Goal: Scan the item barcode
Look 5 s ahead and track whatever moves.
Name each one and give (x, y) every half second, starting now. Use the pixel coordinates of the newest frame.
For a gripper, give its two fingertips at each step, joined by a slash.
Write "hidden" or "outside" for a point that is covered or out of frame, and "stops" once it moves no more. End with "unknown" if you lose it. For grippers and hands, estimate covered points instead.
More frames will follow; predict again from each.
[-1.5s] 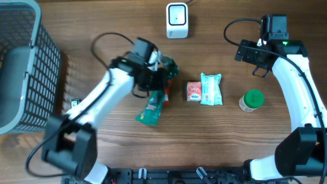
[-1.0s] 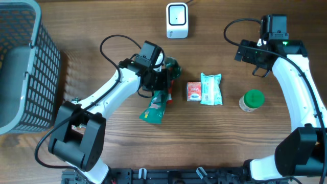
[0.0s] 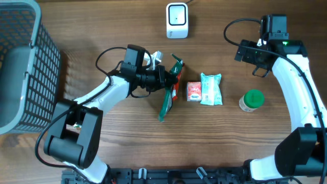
green 3M package: (172, 88) (164, 87) (155, 87) (152, 87) stops
robot's left gripper: (176, 80)/(176, 80) (160, 81)/(173, 74) (130, 73)/(152, 65) (110, 78)/(135, 72) (105, 77)/(130, 70) stops
robot's right gripper: (241, 54)/(266, 61) (241, 54)/(266, 61) (241, 54)/(266, 61) (241, 54)/(266, 61) (241, 54)/(266, 61) (240, 47)/(265, 56) (245, 62)/(252, 66) (249, 69)/(274, 83) (242, 90)/(266, 105) (241, 93)/(263, 106) (241, 95)/(260, 105)

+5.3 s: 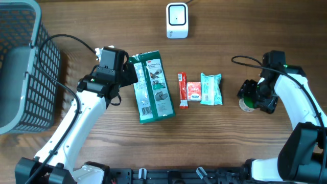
robot's right gripper: (240, 97)/(260, 108) (244, 89)/(269, 100) (246, 73)/(270, 84) (251, 44)/(274, 54) (251, 44)/(274, 54) (251, 44)/(274, 54) (251, 44)/(274, 54) (251, 44)/(274, 54) (251, 44)/(274, 54) (251, 44)/(274, 54) (252, 38)/(276, 48)

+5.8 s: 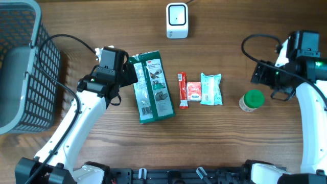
small jar with green lid: (251, 101) (251, 101) (247, 99) (241, 98) (242, 99) (237, 98) (237, 96) stops
robot's right gripper: (253, 77)/(276, 85) (242, 95)/(264, 103) (241, 92)/(258, 99) (235, 89)/(253, 96) (232, 97)/(249, 103) (224, 95)/(244, 102) (226, 95)/(245, 99) (228, 91)/(246, 96) (232, 92)/(245, 95) (229, 91)/(248, 96) (228, 96)/(246, 100)

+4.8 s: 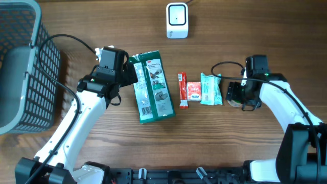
small jar with green lid: (238, 97) (237, 93) (235, 89) (223, 91) (213, 90) (216, 64) hidden hidden hidden hidden hidden
robot's right gripper: (228, 96)/(246, 100) (227, 94)/(246, 98) (229, 94)/(244, 98) (211, 88)/(223, 95) (205, 82)/(213, 91) (205, 71)/(216, 79) outside (159, 4)/(172, 2) outside outside (169, 3)/(183, 3)

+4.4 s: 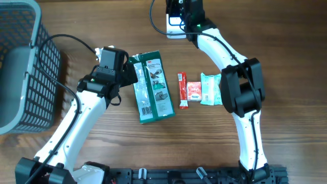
small jar with green lid: hidden hidden hidden (260, 41) (265, 61) (268, 74) (268, 74) (268, 74) hidden hidden hidden
robot's right gripper: outside (169, 1)/(183, 1) (169, 2)/(184, 2) (224, 6)/(241, 10) (260, 66)/(274, 74) (259, 66)/(282, 77) (233, 65)/(247, 69) (210, 86)/(217, 87) (215, 83)/(229, 85) (216, 91)/(226, 92) (216, 84)/(225, 86)

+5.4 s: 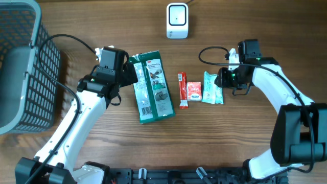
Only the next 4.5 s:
light teal packet: (213, 88) (213, 88) (214, 88) (212, 90) (204, 94) (195, 98) (192, 98) (195, 86) (197, 40) (197, 2)
robot's right gripper: (216, 82)/(224, 83) (215, 85)/(223, 86) (214, 84)/(221, 85) (228, 68)/(228, 68) (217, 83)/(217, 83) (198, 92)/(198, 92) (199, 93)/(200, 93) (203, 85)/(203, 85) (202, 13)/(203, 13) outside

